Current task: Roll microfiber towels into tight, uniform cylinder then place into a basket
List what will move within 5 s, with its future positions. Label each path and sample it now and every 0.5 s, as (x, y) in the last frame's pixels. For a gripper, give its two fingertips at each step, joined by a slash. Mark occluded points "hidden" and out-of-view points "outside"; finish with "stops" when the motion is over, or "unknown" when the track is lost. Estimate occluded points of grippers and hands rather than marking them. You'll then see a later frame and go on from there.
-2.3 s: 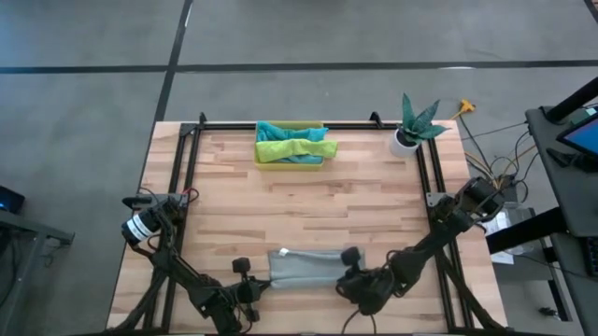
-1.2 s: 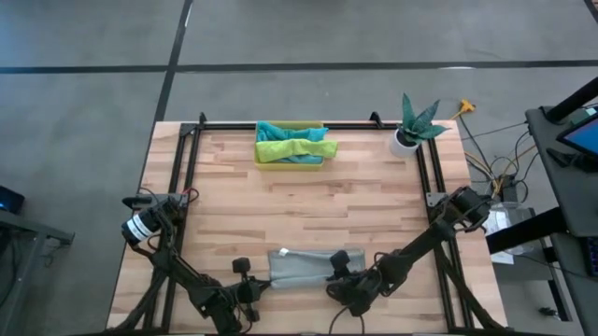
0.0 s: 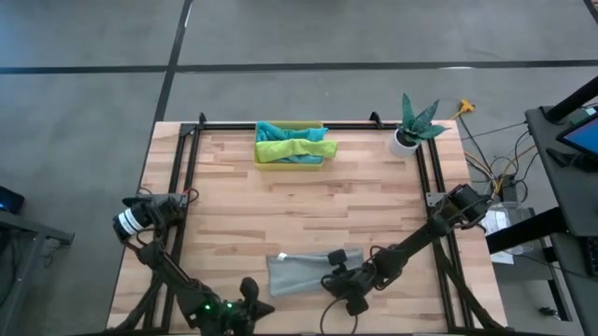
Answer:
grey microfiber towel: (316, 272) (317, 274) (319, 286) stops
robot's left gripper: (274, 308)/(274, 308) (285, 304)/(285, 305) (287, 300)/(285, 305) (290, 311)/(286, 320) (293, 306)/(289, 316) (291, 298)/(289, 305) (283, 295)/(281, 302) (288, 298)/(286, 305) (292, 301)/(290, 308) (290, 307)/(288, 315) (286, 299)/(284, 307)
robot's right gripper: (330, 287)/(328, 283) (328, 290)/(327, 288) (327, 302)/(327, 302) (326, 304)/(326, 304) (328, 299)/(328, 299) stops

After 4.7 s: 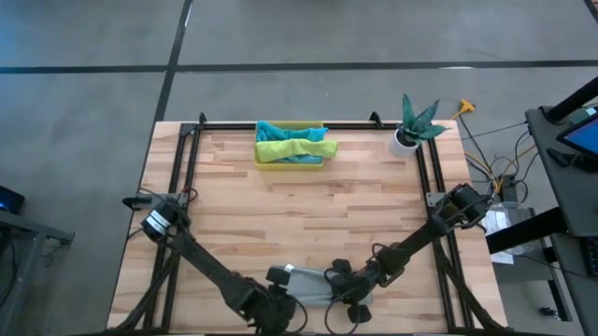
grey microfiber towel: (323, 287) (324, 286) (325, 286) (325, 289) (325, 291) (326, 292) (327, 293) (327, 293) (327, 294) (326, 300) (325, 303)
robot's left gripper: (287, 301)/(285, 309) (287, 297)/(286, 305) (286, 302)/(286, 302) (285, 306)/(285, 306) (286, 307)/(286, 307) (292, 315)/(292, 315) (292, 313)/(292, 313) (292, 313)/(292, 313) (291, 314)/(291, 314) (285, 321)/(285, 321) (279, 318)/(277, 322)
robot's right gripper: (332, 301)/(332, 301) (332, 301)/(332, 301) (334, 304)/(334, 304) (335, 306)/(333, 303) (337, 315)/(332, 307) (331, 314)/(326, 305) (327, 311)/(323, 303) (328, 308)/(326, 304) (327, 306)/(327, 306) (327, 318)/(327, 318) (323, 318)/(323, 318)

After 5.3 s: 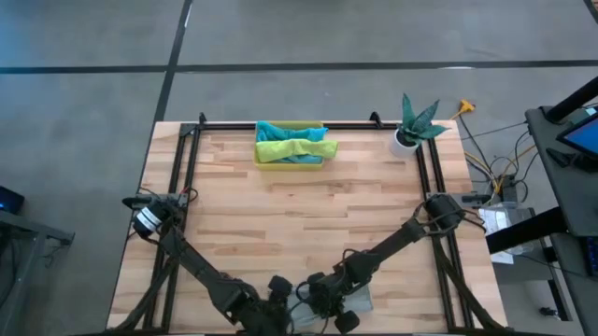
grey microfiber towel: (325, 304) (316, 287) stops
robot's left gripper: (289, 312)/(284, 323) (285, 321)/(281, 327) (291, 312)/(287, 316) (295, 308)/(292, 312) (293, 290)/(290, 295) (293, 295)/(291, 300) (295, 286)/(293, 291) (289, 290)/(286, 299) stops
robot's right gripper: (321, 316)/(321, 315) (316, 303)/(316, 303) (313, 297)/(313, 297) (313, 295)/(313, 295) (315, 300)/(315, 300) (316, 301)/(316, 300) (318, 302)/(318, 302) (320, 304)/(320, 304) (324, 307)/(322, 304) (339, 301)/(334, 290) (356, 321)/(351, 312)

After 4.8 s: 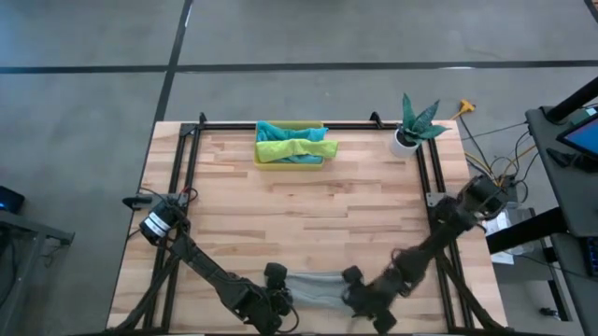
robot's left gripper: (286, 290)/(283, 300) (286, 290)/(284, 300) (287, 290)/(285, 300) (287, 291)/(285, 300) (282, 292)/(279, 302) (278, 296)/(275, 306) (287, 301)/(284, 312) (289, 308)/(286, 314) (284, 296)/(281, 303) (282, 321)/(281, 324) (279, 309)/(278, 311)
robot's right gripper: (351, 315)/(345, 305) (354, 313)/(350, 307) (348, 302)/(345, 297) (349, 300)/(347, 297) (347, 297)/(347, 297) (349, 299)/(349, 299) (347, 298)/(347, 297) stops

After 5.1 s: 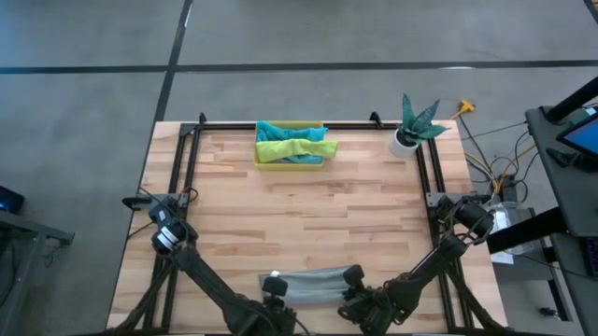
grey microfiber towel: (310, 287) (310, 287) (310, 287) (310, 287) (309, 286) (308, 286) (308, 285) (307, 285) (306, 286) (306, 291) (306, 298)
robot's left gripper: (281, 308)/(281, 311) (282, 301)/(281, 304) (284, 296)/(281, 307) (285, 294)/(282, 306) (282, 297)/(282, 298) (282, 298)/(282, 298) (283, 299)/(283, 299) (283, 299)/(283, 300) (284, 302)/(284, 302) (282, 306)/(282, 306) (281, 306)/(281, 306)
robot's right gripper: (344, 297)/(343, 293) (344, 297)/(343, 294) (344, 297)/(343, 294) (343, 297)/(342, 294) (342, 300)/(340, 297) (346, 309)/(345, 306) (350, 307)/(347, 302) (347, 307)/(341, 294) (345, 294)/(344, 291) (350, 308)/(350, 308) (352, 307)/(352, 307)

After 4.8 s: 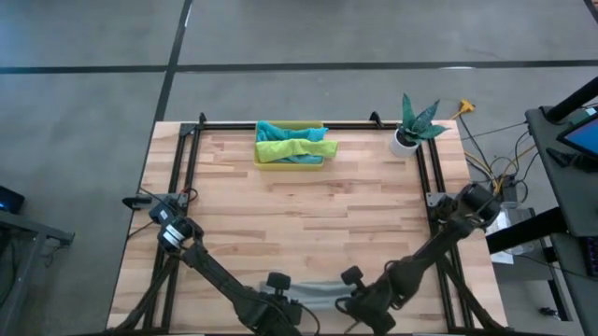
grey microfiber towel: (306, 296) (306, 301) (309, 301) (312, 300) (316, 298) (320, 293) (323, 292) (325, 290) stops
robot's left gripper: (282, 307)/(282, 307) (279, 309)/(279, 309) (279, 308)/(279, 308) (281, 308)/(281, 308) (283, 301)/(283, 301) (282, 284)/(282, 284) (283, 279)/(283, 279) (287, 280)/(287, 280) (291, 283)/(291, 283) stops
robot's right gripper: (352, 308)/(352, 308) (357, 323)/(357, 323) (353, 320)/(353, 320) (352, 308)/(352, 308) (351, 305)/(351, 305) (354, 307)/(354, 307) (356, 309)/(356, 308) (360, 315)/(358, 311) (360, 301)/(358, 289) (334, 304)/(330, 295) (332, 293)/(329, 288)

